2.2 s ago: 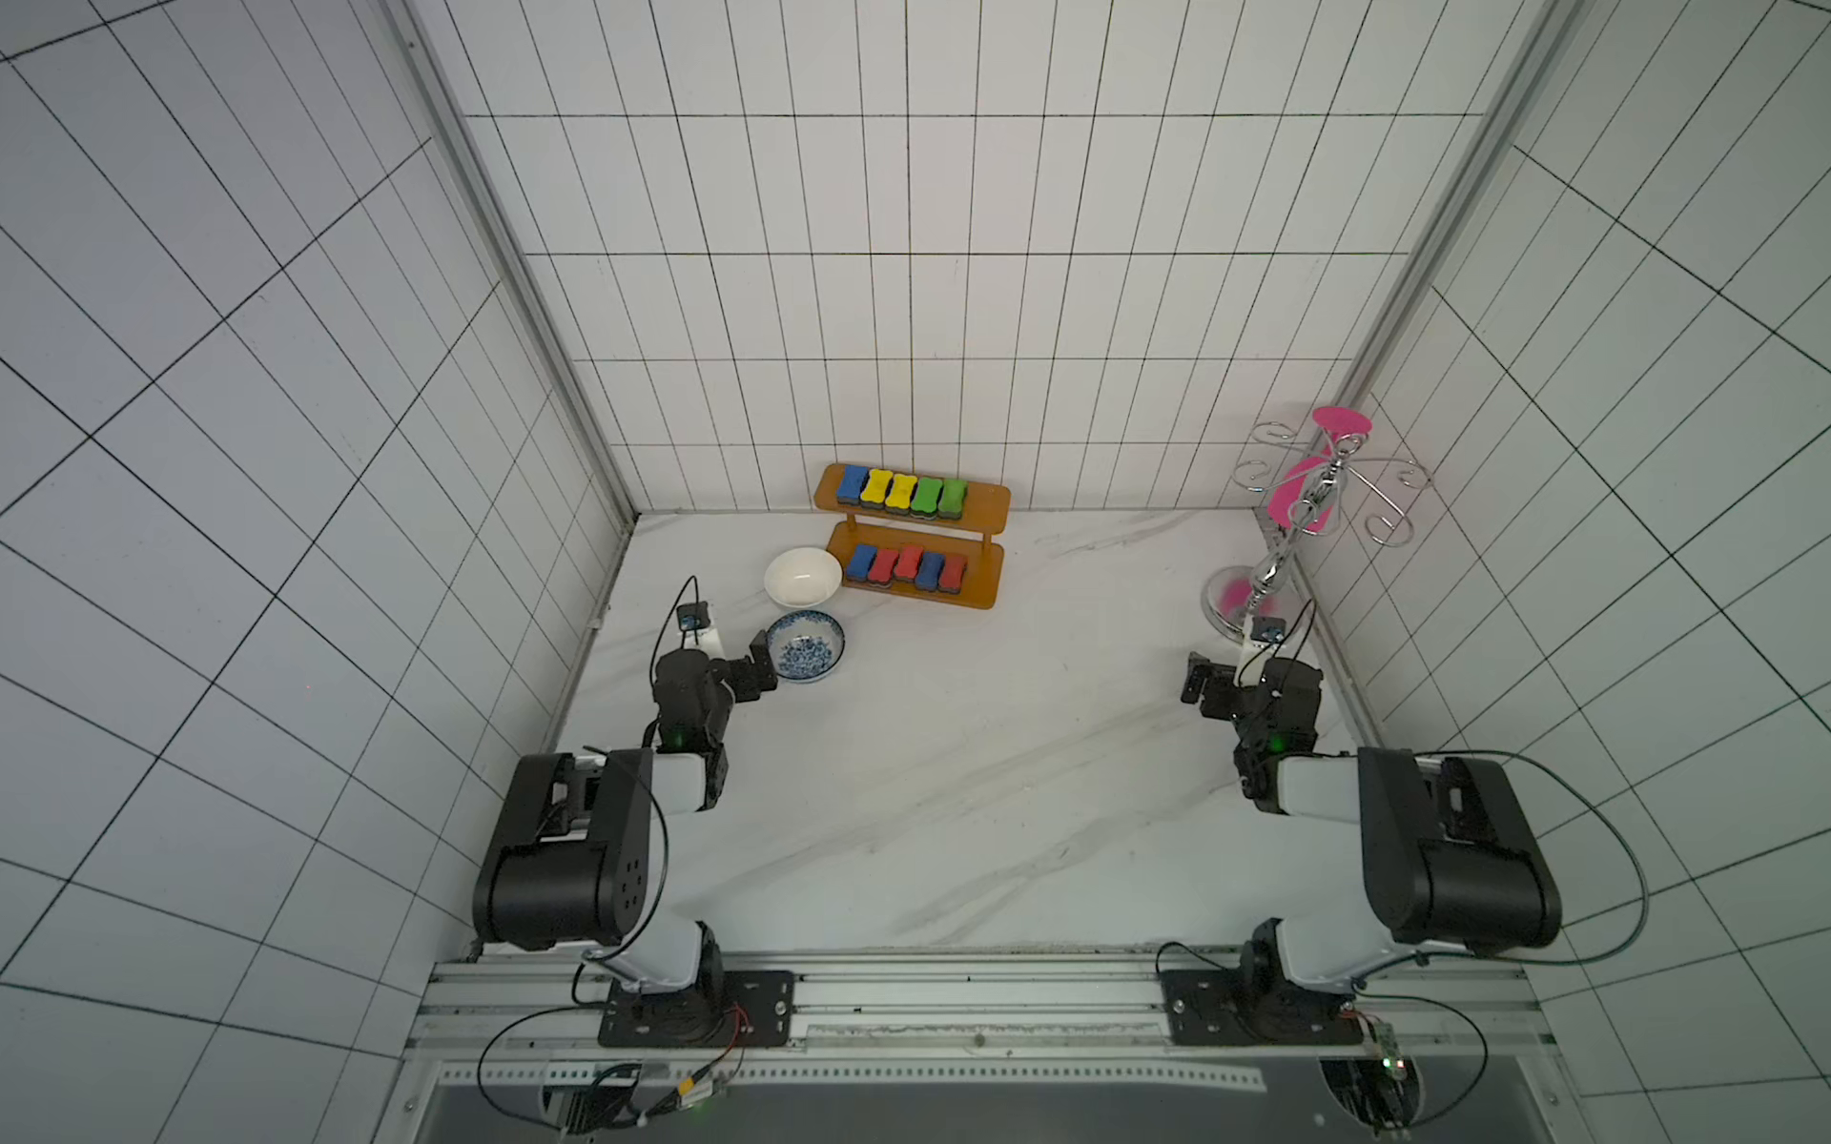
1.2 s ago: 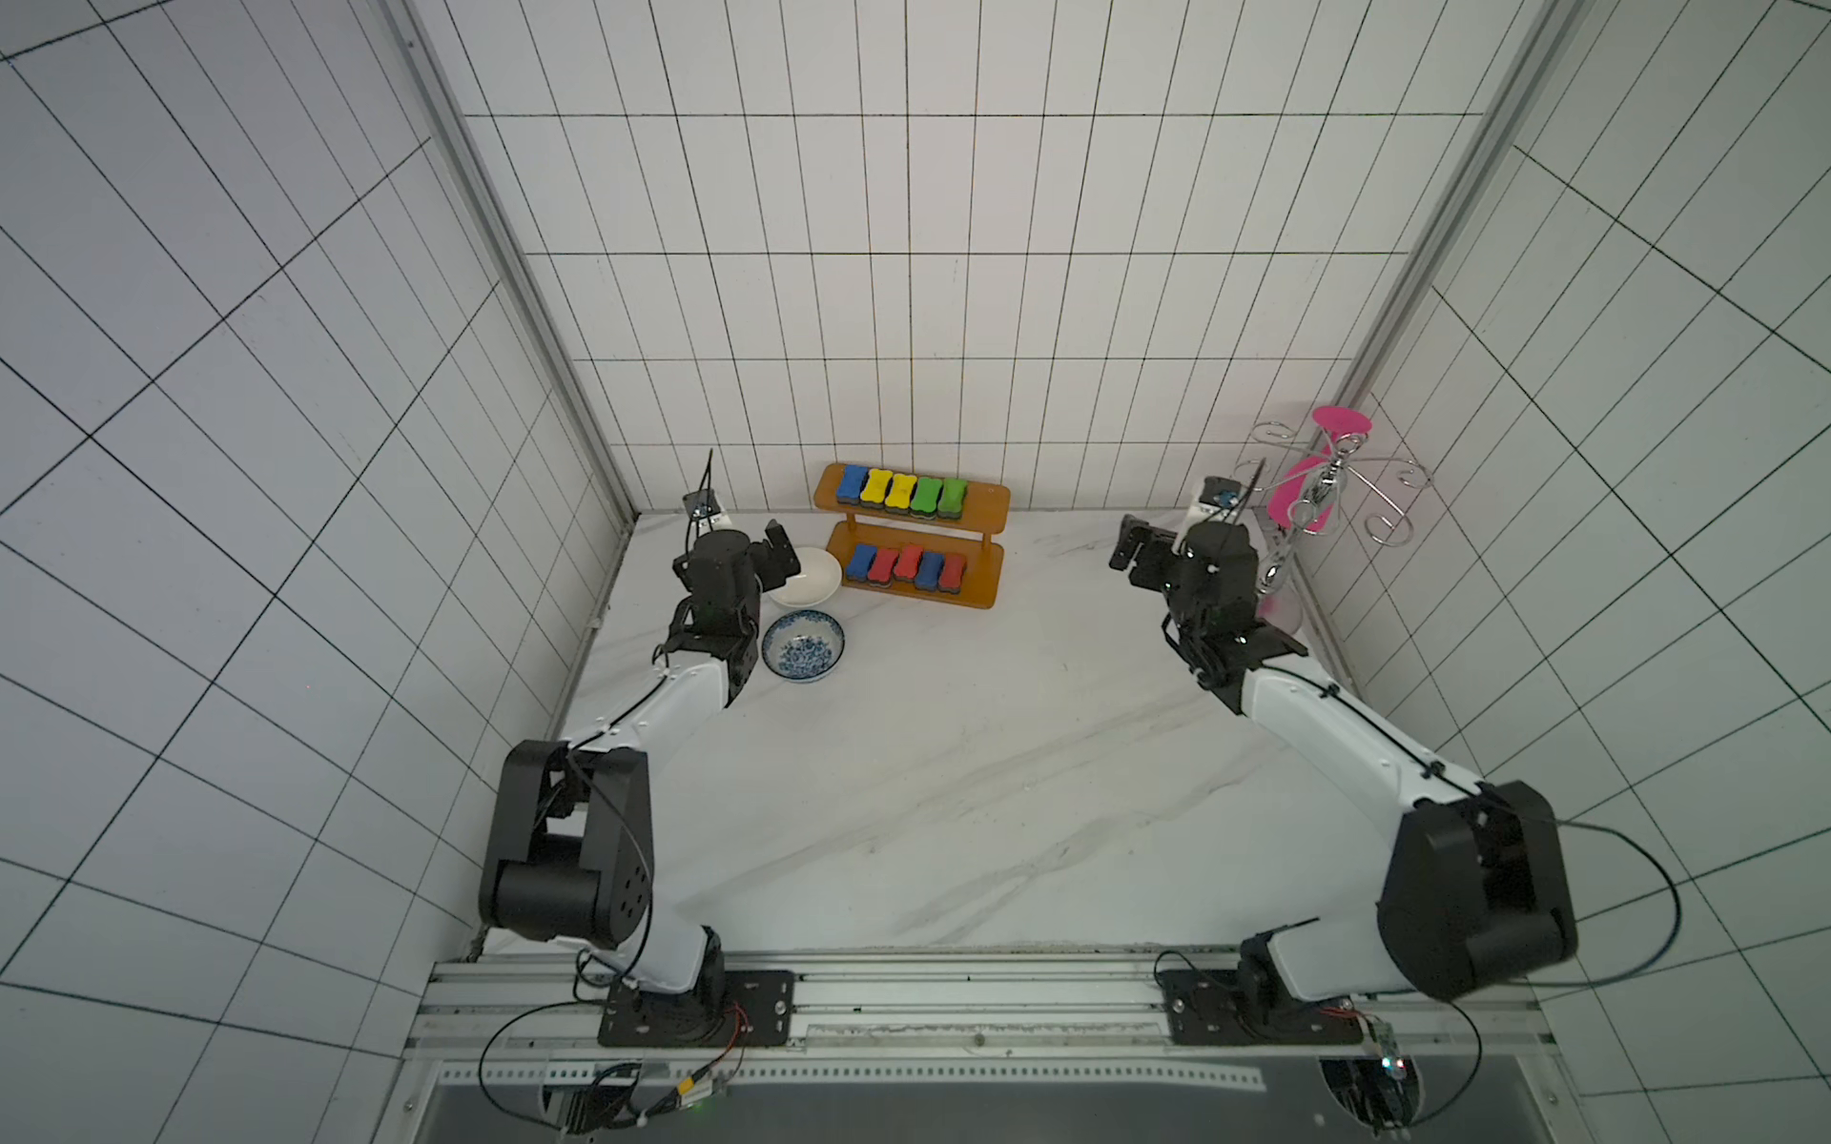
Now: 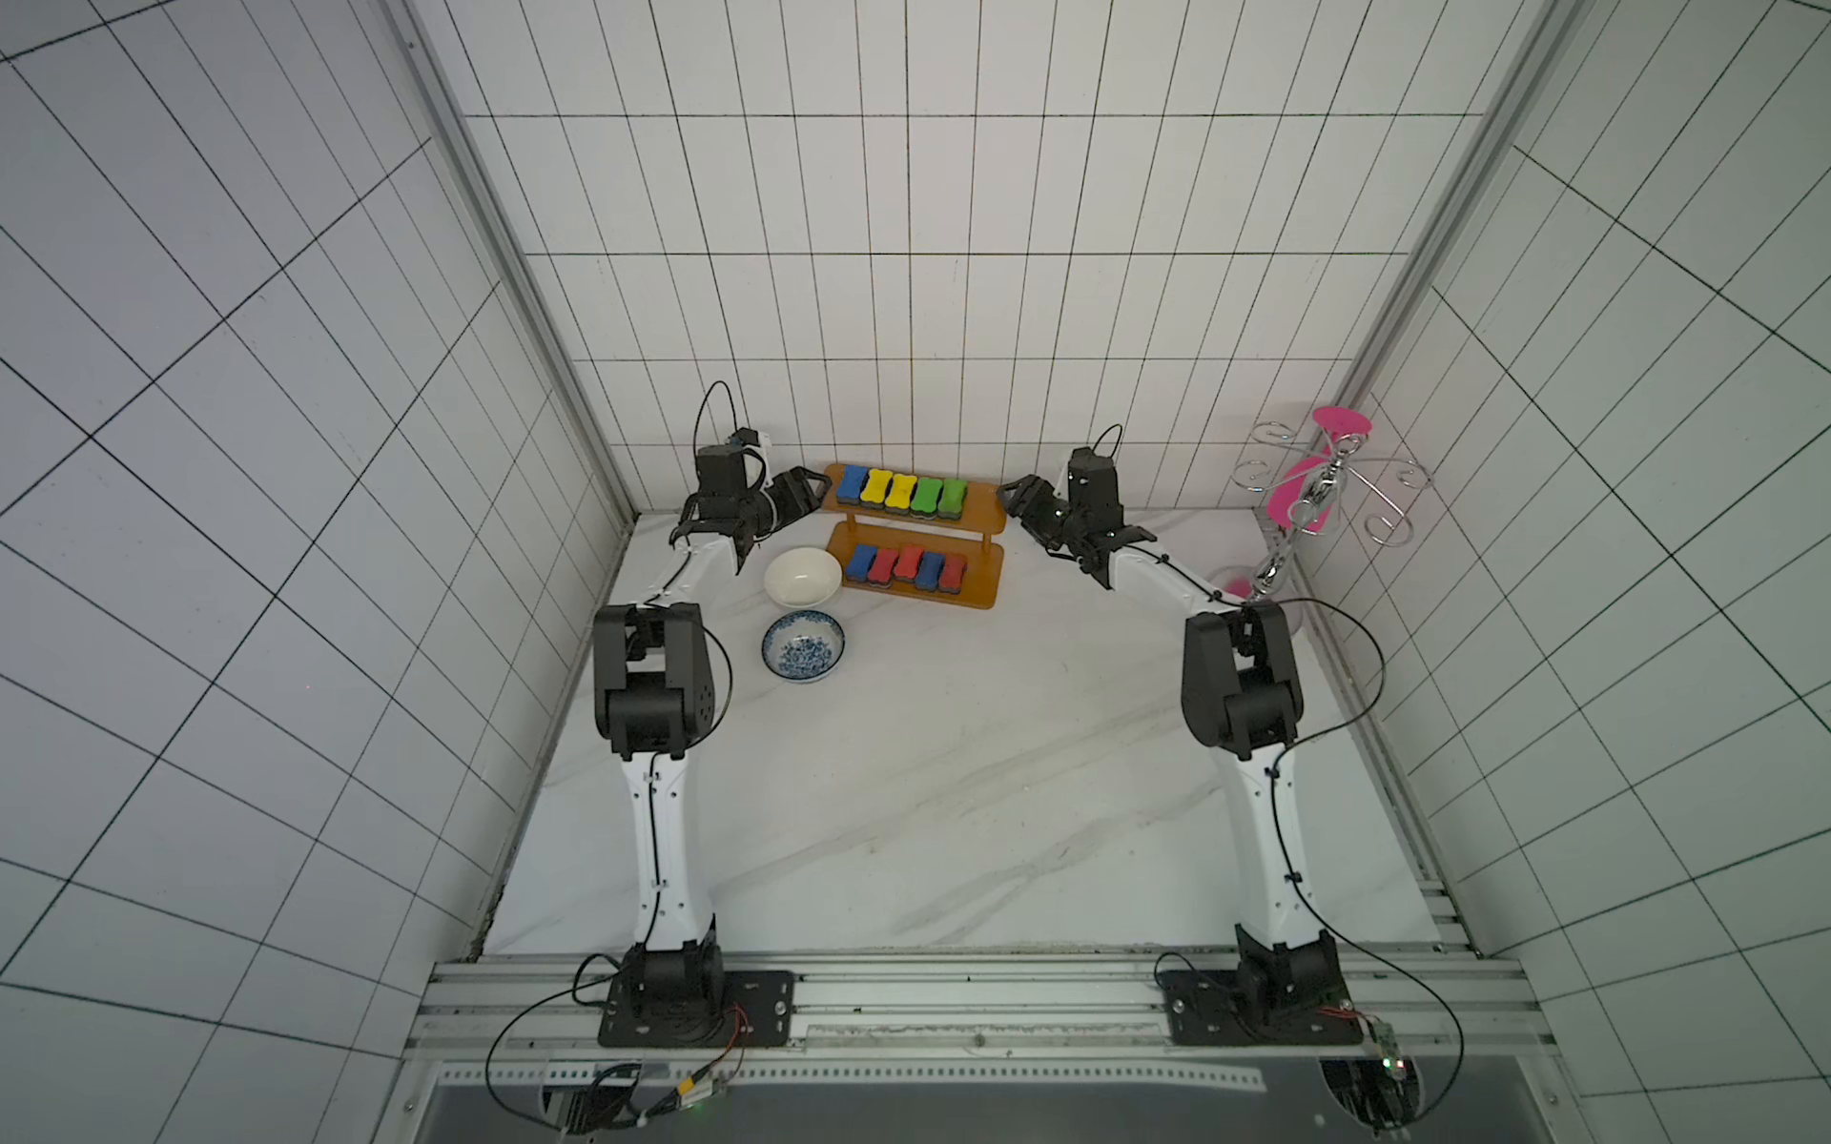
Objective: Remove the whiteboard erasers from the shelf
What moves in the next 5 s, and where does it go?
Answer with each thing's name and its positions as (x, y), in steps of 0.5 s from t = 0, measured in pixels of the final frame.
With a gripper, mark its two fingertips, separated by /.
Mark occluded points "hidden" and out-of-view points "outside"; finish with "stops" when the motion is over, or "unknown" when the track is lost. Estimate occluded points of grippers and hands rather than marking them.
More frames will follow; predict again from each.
orange two-tier shelf: (913, 535) (913, 535) (930, 544) (953, 561) (971, 585) (980, 596) stops
green eraser: (953, 498) (956, 498) (974, 505) (998, 518) (1020, 542) (1030, 555) stops
green eraser: (927, 495) (930, 495) (948, 503) (973, 518) (994, 544) (1003, 556) stops
yellow eraser: (901, 492) (904, 492) (923, 501) (947, 518) (965, 544) (976, 556) stops
yellow eraser: (875, 486) (878, 486) (897, 498) (921, 515) (940, 543) (948, 555) stops
blue eraser: (853, 483) (853, 483) (871, 493) (896, 512) (911, 541) (922, 552) stops
blue eraser: (861, 563) (861, 563) (877, 573) (901, 592) (917, 622) (926, 632) (930, 637) (930, 638) (930, 638) (930, 638) hidden
red eraser: (884, 566) (884, 566) (900, 576) (924, 595) (943, 622) (951, 632) stops
red eraser: (907, 563) (907, 563) (926, 572) (950, 589) (968, 617) (977, 626) stops
blue eraser: (930, 569) (930, 569) (947, 580) (973, 595) (994, 622) (1003, 632) stops
red eraser: (953, 572) (953, 572) (969, 583) (996, 598) (1017, 620) (1026, 631) stops
robot's left gripper: (806, 496)/(833, 480) (825, 503)/(841, 492) (836, 509)/(845, 502) (864, 535)/(874, 528) (878, 568)/(888, 562) (888, 579)/(899, 573) (889, 582)/(901, 577) (879, 589)/(904, 581) (839, 571)/(872, 561) (899, 595)/(938, 601) (923, 602)/(961, 616)
robot's right gripper: (1001, 487)/(1022, 508) (995, 488)/(1010, 504) (1002, 496)/(1011, 506) (1036, 512)/(1045, 521) (1056, 535)/(1068, 543) (1068, 548)/(1084, 557) (1070, 550)/(1087, 559) (1060, 553)/(1085, 565) (1067, 543)/(1098, 553) (1029, 531)/(1067, 532) (1024, 557)/(1057, 557)

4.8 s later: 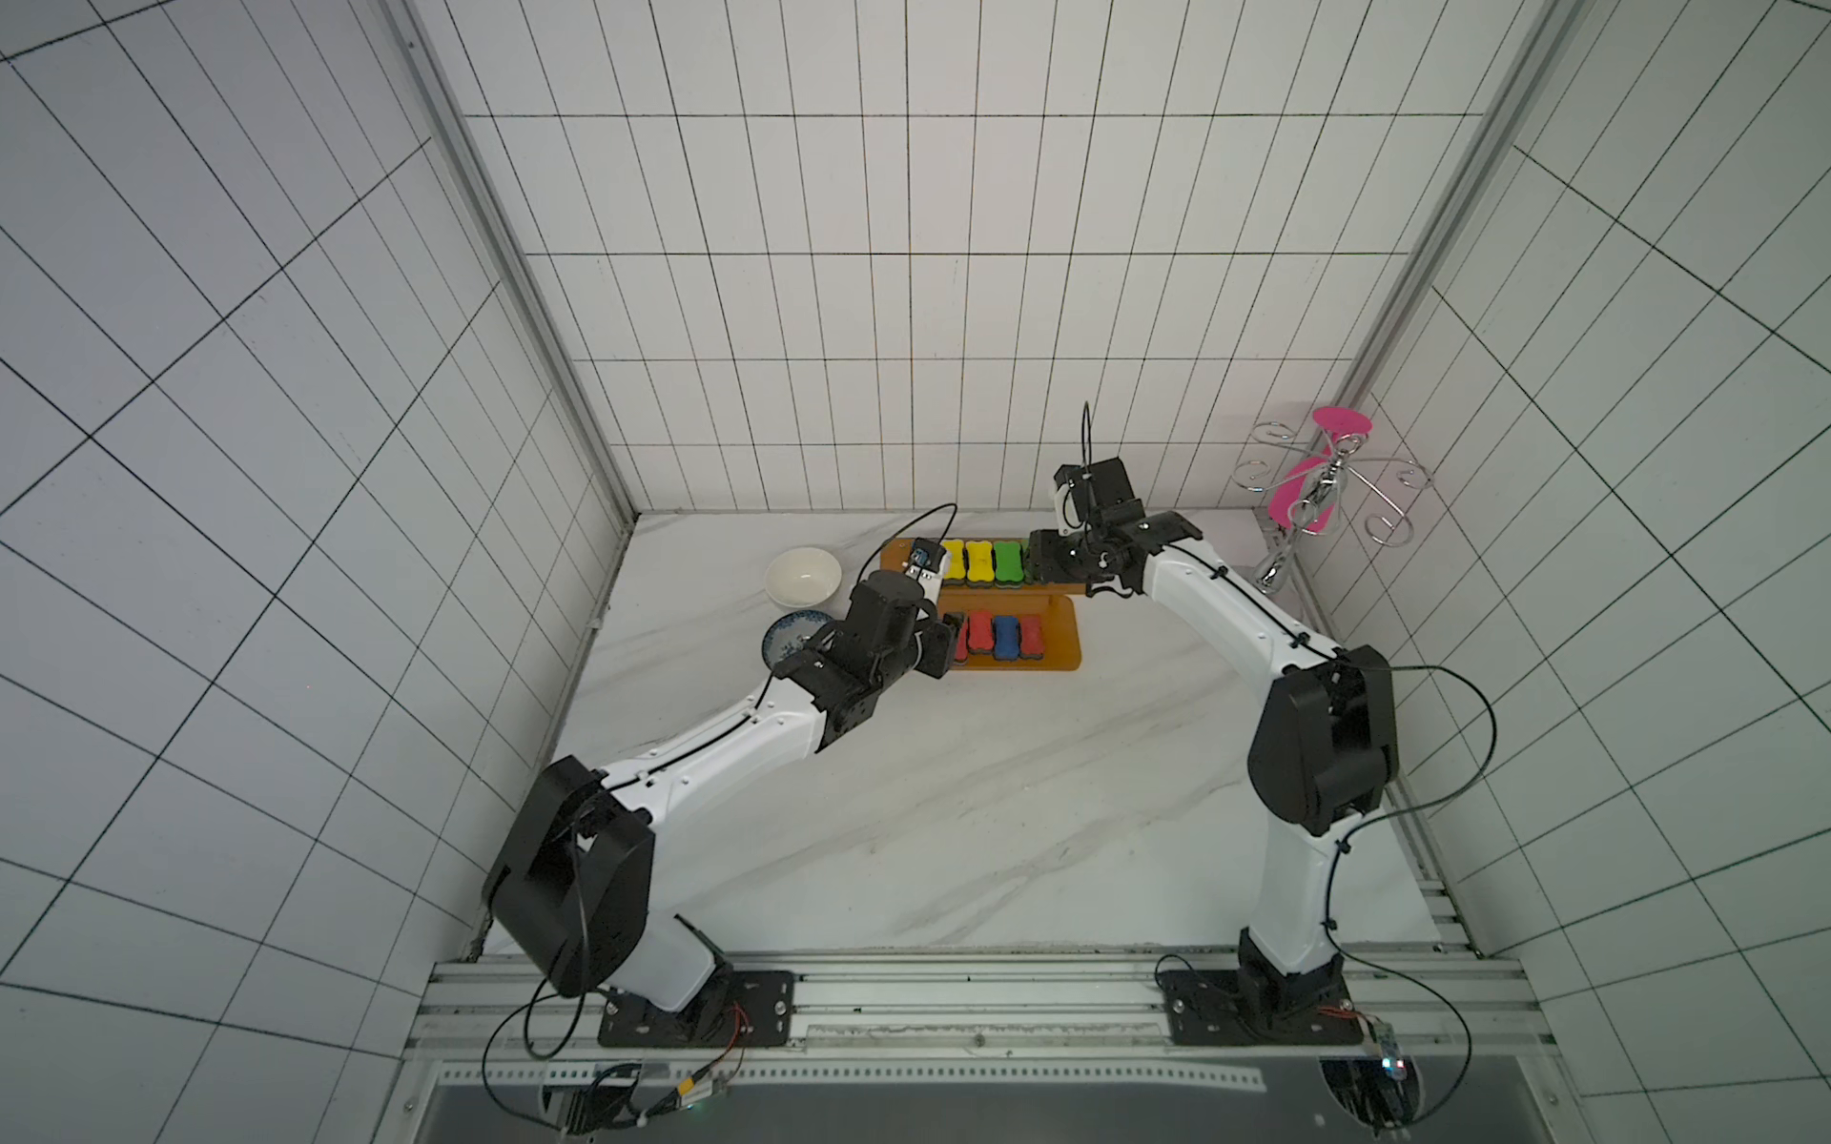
green eraser: (1036, 561) (1036, 561) (1049, 561) (1050, 561) hidden hidden hidden hidden hidden hidden (1096, 887)
robot's left gripper: (923, 604)/(961, 618) (923, 600)/(961, 615) (923, 601)/(961, 615) (916, 597)/(957, 610) (899, 593)/(947, 606) (871, 599)/(923, 609) (844, 624)/(903, 629) (803, 644)/(880, 644) (846, 659)/(919, 670) (854, 663)/(926, 676) (876, 649)/(946, 666)
robot's right gripper: (1025, 560)/(1060, 560) (1028, 558)/(1059, 558) (1042, 557)/(1075, 557) (1037, 555)/(1073, 554) (1041, 558)/(1067, 557) (1060, 571)/(1081, 574) (1066, 682)/(1087, 684) (1066, 808)/(1087, 810) (1069, 876)/(1097, 877) (1070, 887)/(1113, 888) (1079, 801)/(1126, 808)

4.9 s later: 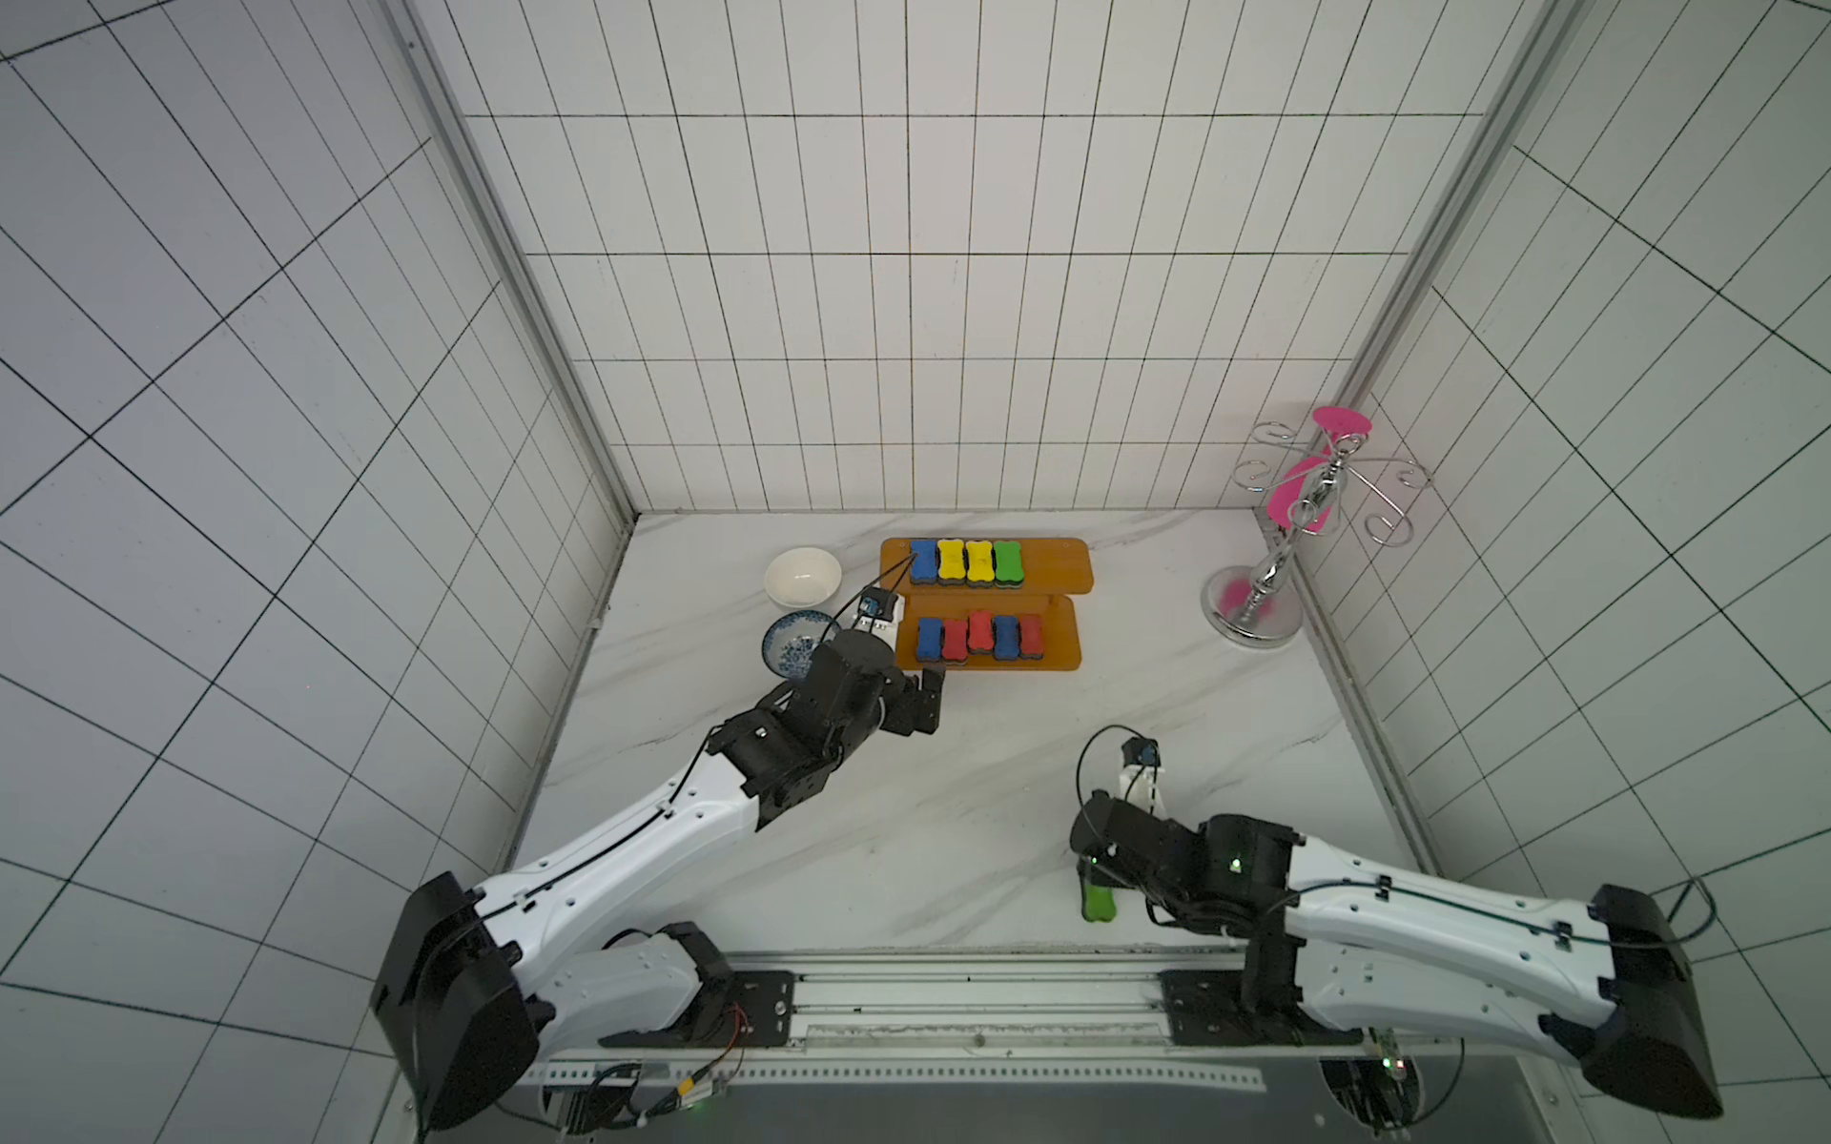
robot's left gripper: (869, 655)/(941, 671) (901, 617)/(967, 635) (899, 607)/(965, 621) (897, 611)/(964, 624) (898, 615)/(964, 628) (896, 612)/(964, 623) (896, 613)/(964, 624) (882, 632)/(948, 642) (875, 657)/(942, 671) stops
robot's right gripper: (1080, 832)/(1127, 837) (1046, 608)/(1081, 613) (1011, 539)/(1046, 542) (1001, 555)/(1037, 554) (1013, 552)/(1050, 550) (1006, 540)/(1046, 539) (1006, 561)/(1040, 559) (1026, 590)/(1050, 591) (1033, 842)/(1059, 841) (1036, 876)/(1065, 878) (1038, 888)/(1073, 888)

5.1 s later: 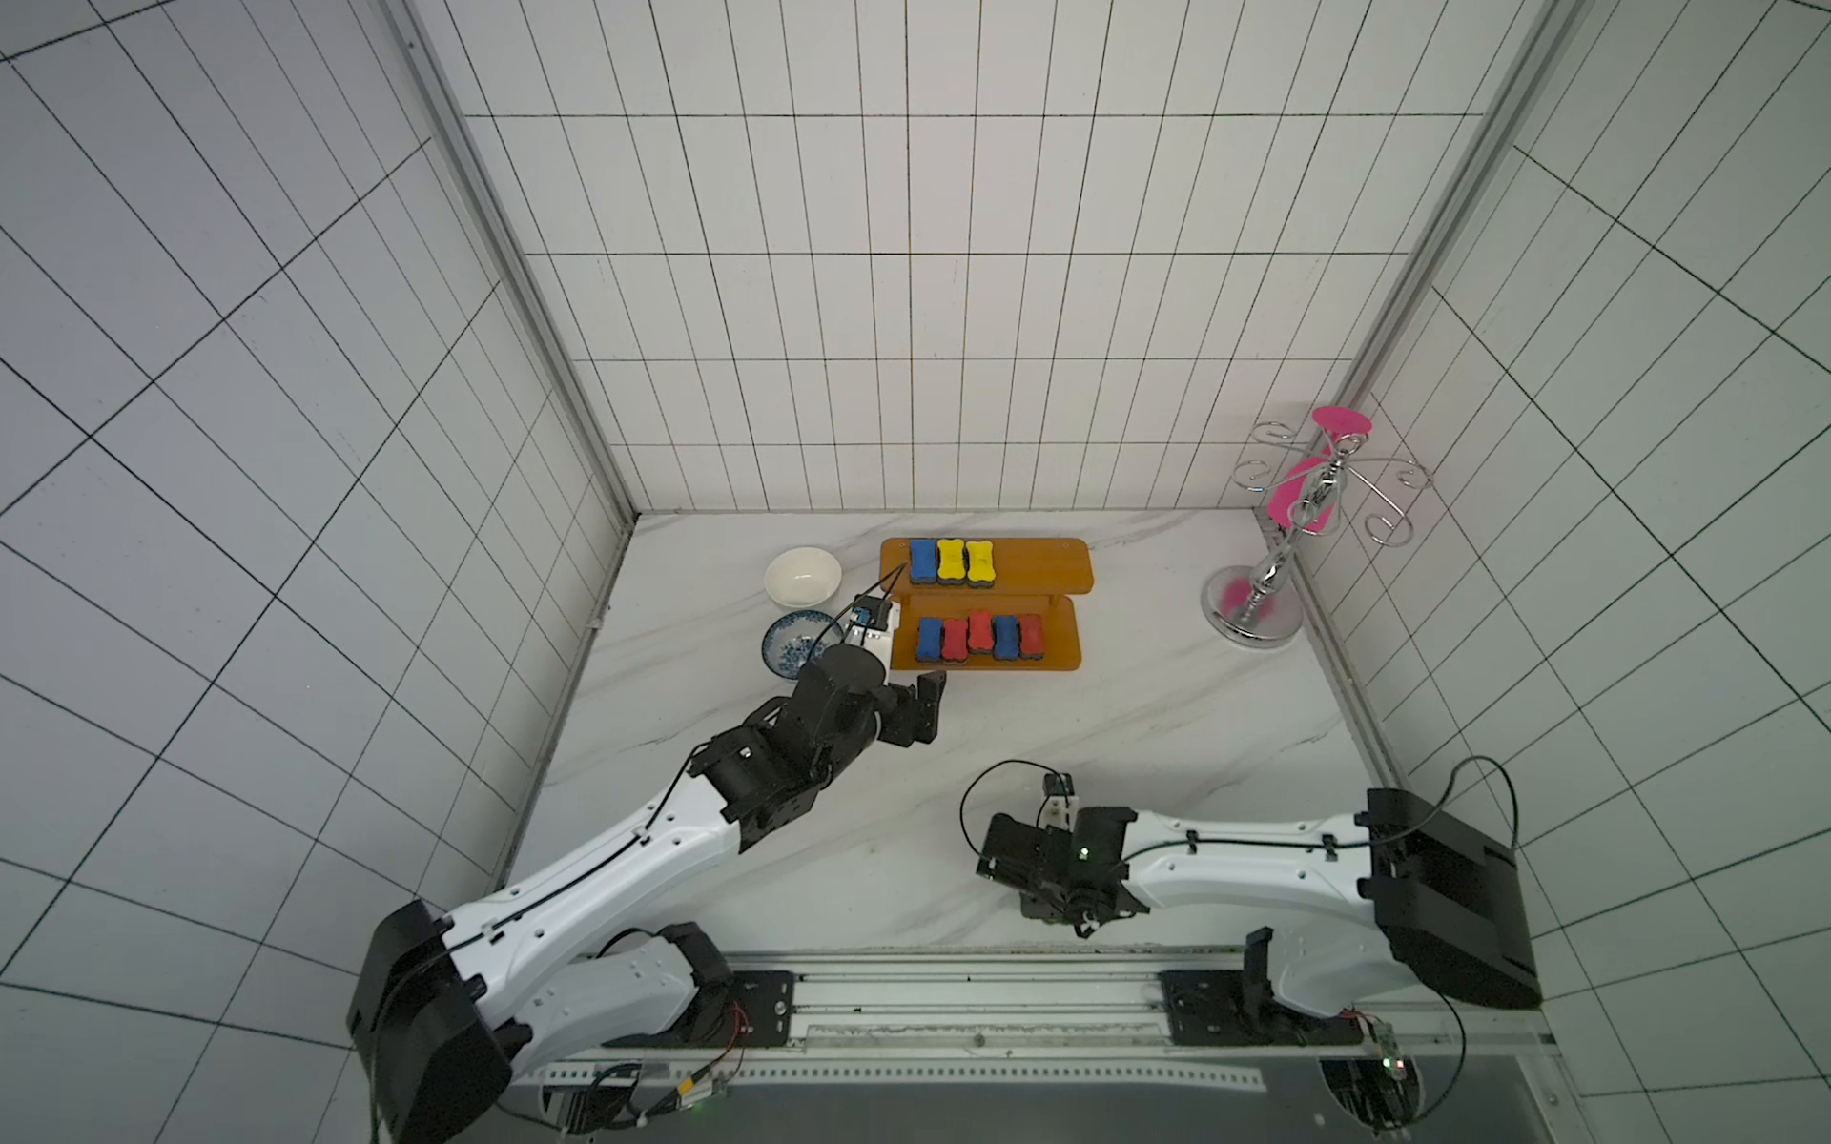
robot's left gripper: (875, 662)/(942, 676) (876, 660)/(943, 674) (881, 625)/(942, 629) (878, 631)/(938, 635) (875, 633)/(937, 637) (874, 634)/(936, 638) (872, 633)/(934, 636) (867, 636)/(931, 638) (861, 638)/(925, 640) (838, 647)/(903, 648) (834, 661)/(898, 663)
robot's right gripper: (1038, 888)/(1074, 888) (1032, 823)/(1072, 823) (1002, 586)/(1038, 587) (978, 545)/(1015, 543) (974, 555)/(1011, 553) (977, 555)/(1012, 553) (984, 547)/(1025, 547) (978, 557)/(1019, 559) (991, 564)/(1011, 565) (986, 755)/(1008, 755) (998, 871)/(1021, 871)

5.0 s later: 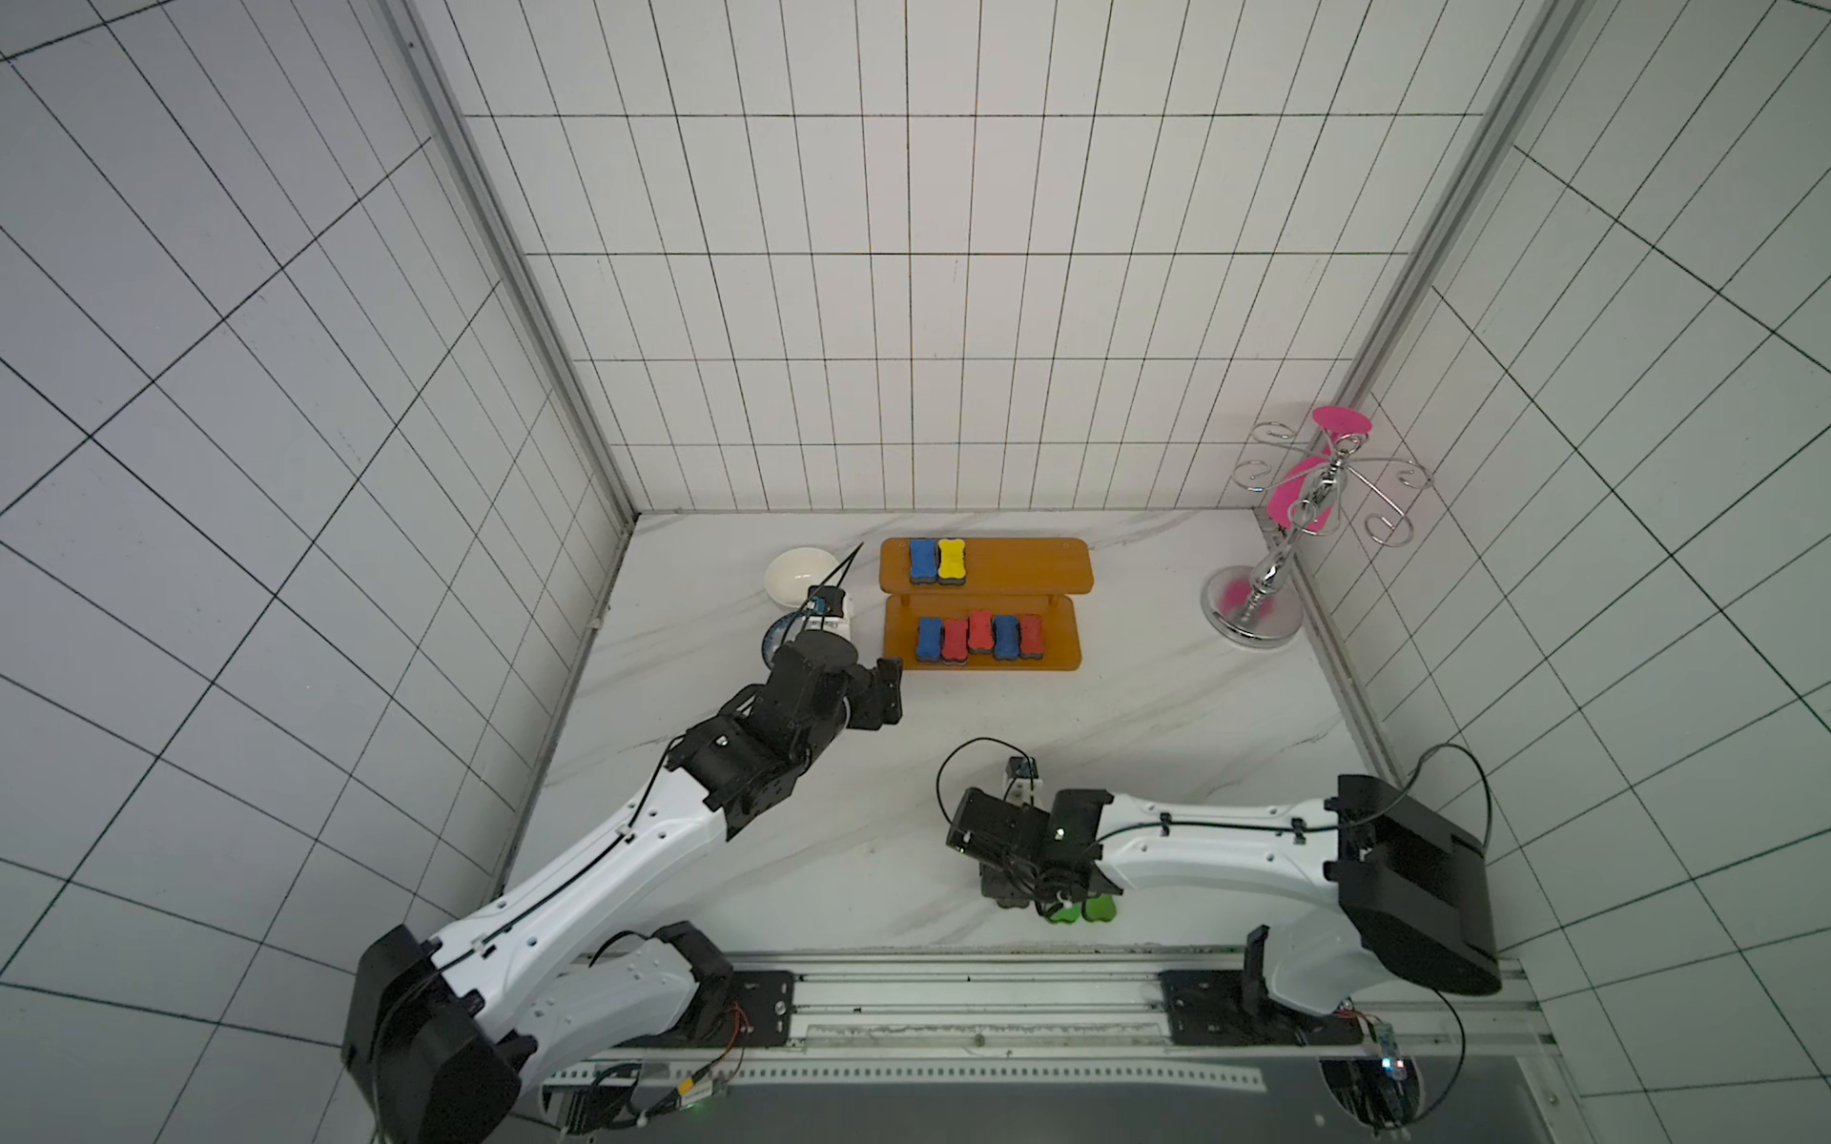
robot's left gripper: (834, 661)/(898, 663) (830, 663)/(895, 665) (833, 664)/(897, 666) (832, 665)/(897, 667) (831, 664)/(896, 666) (852, 613)/(915, 612) (834, 621)/(900, 622) (832, 623)/(898, 624) (829, 623)/(894, 623) (810, 645)/(876, 643) (795, 671)/(859, 666)
robot's right gripper: (998, 871)/(1021, 871) (996, 883)/(1029, 885) (1004, 881)/(1037, 881) (1004, 888)/(1031, 887) (1008, 864)/(1044, 864) (989, 608)/(1025, 611) (948, 534)/(991, 535) (943, 556)/(981, 555) (953, 556)/(975, 555) (972, 594)/(992, 594) (959, 862)/(979, 857)

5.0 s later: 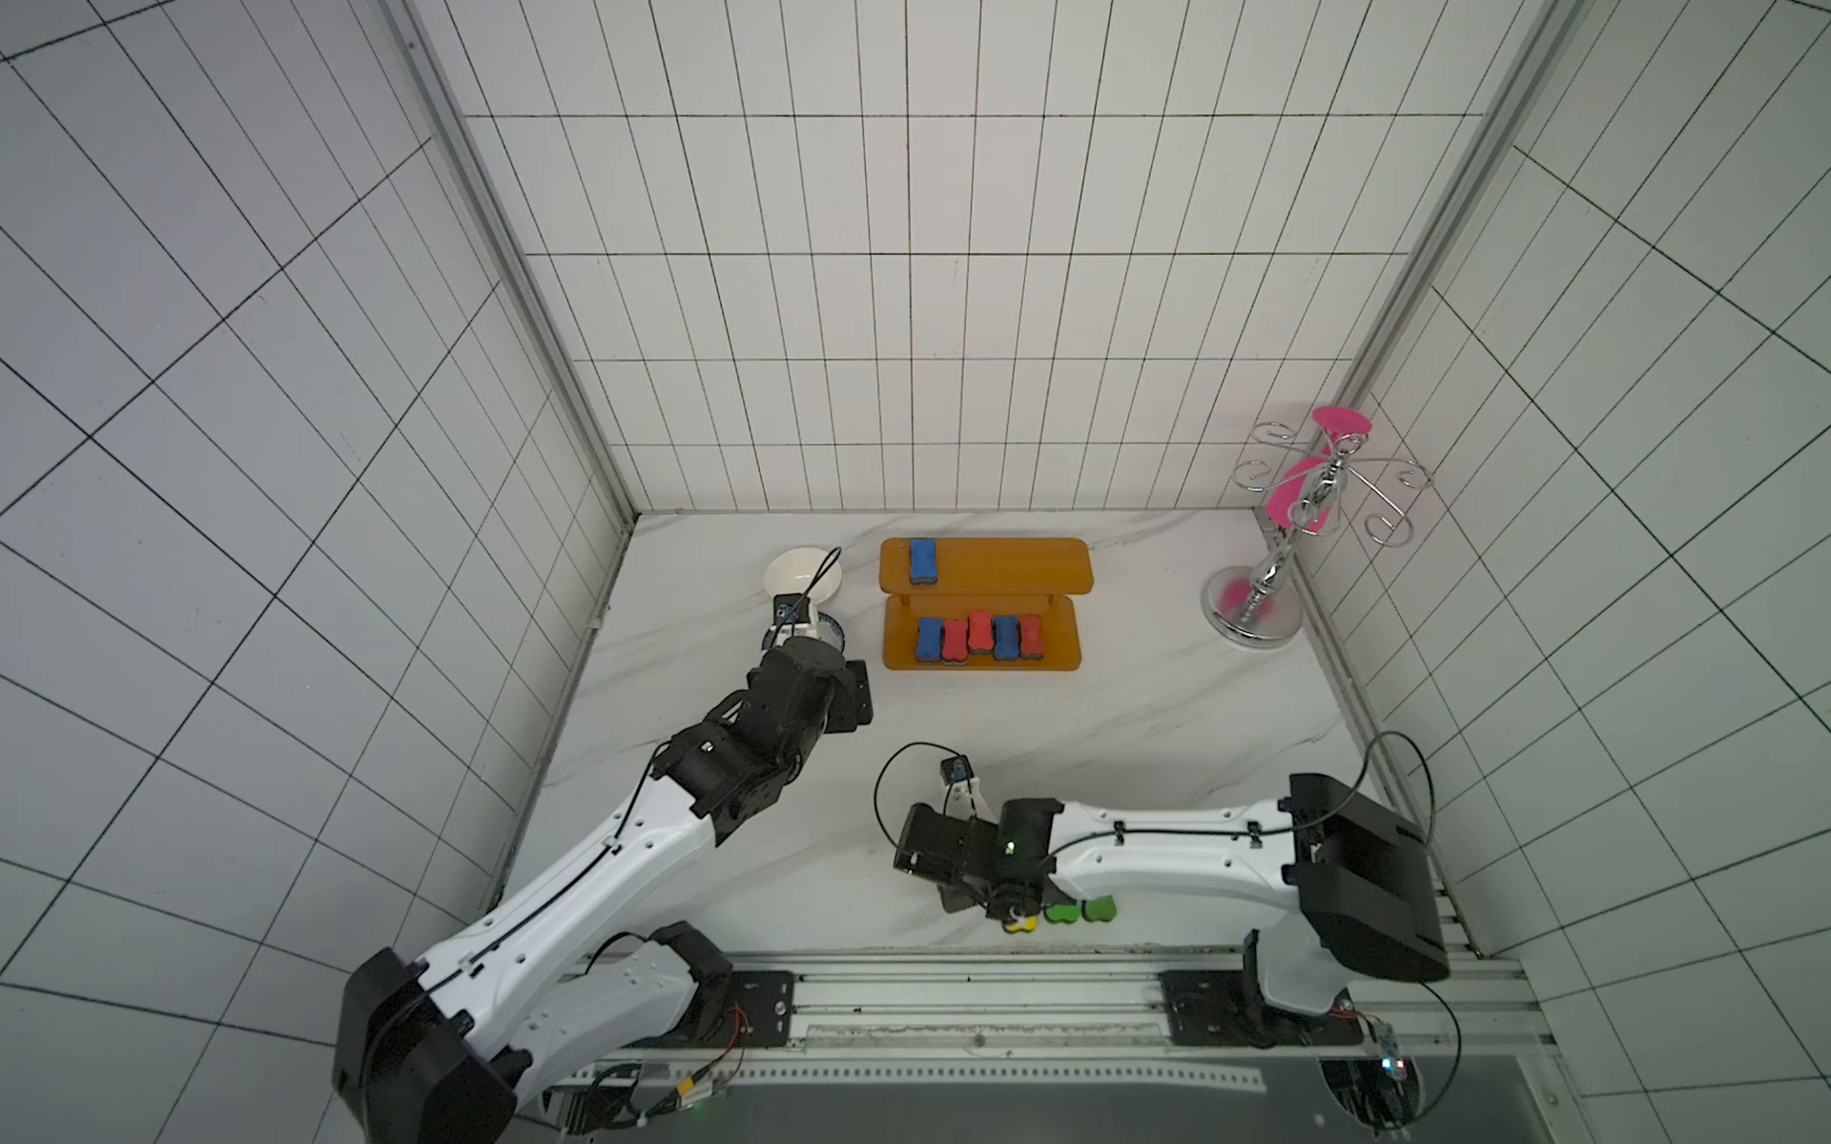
robot's left gripper: (795, 671)/(859, 666) (790, 672)/(855, 667) (791, 673)/(856, 668) (790, 674)/(854, 669) (789, 674)/(853, 668) (804, 672)/(861, 666) (837, 620)/(910, 616) (856, 576)/(924, 573) (874, 543)/(934, 537) (891, 539)/(948, 534) (897, 560)/(941, 558)
robot's right gripper: (959, 862)/(979, 857) (980, 884)/(1001, 883) (976, 888)/(998, 886) (973, 889)/(997, 889) (976, 894)/(1007, 894) (984, 849)/(1024, 844) (1054, 708)/(1095, 708) (1096, 687)/(1133, 690) (1074, 684)/(1106, 688) stops

